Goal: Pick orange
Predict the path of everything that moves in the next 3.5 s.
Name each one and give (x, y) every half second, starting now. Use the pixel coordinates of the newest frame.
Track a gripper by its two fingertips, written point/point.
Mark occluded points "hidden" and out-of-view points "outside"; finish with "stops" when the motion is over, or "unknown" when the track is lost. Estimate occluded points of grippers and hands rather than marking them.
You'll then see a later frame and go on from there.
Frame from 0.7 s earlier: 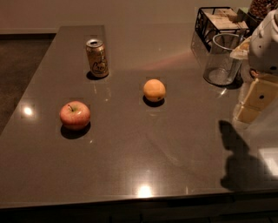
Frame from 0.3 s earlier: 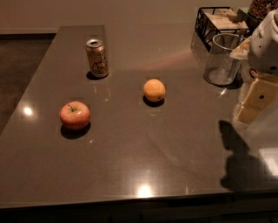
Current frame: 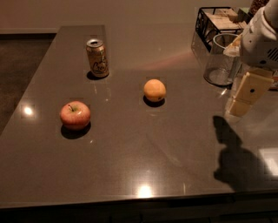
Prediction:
orange: (155, 90) (155, 90) (155, 90) (155, 90) (155, 90) (154, 88) (154, 85) (153, 84)
robot gripper: (232, 119)/(225, 52) (206, 109)/(207, 51) (187, 108)/(191, 56) (171, 110)/(176, 63) (155, 113)/(162, 71) (154, 106)/(159, 72) (153, 100)/(157, 74) (152, 96)/(156, 75)

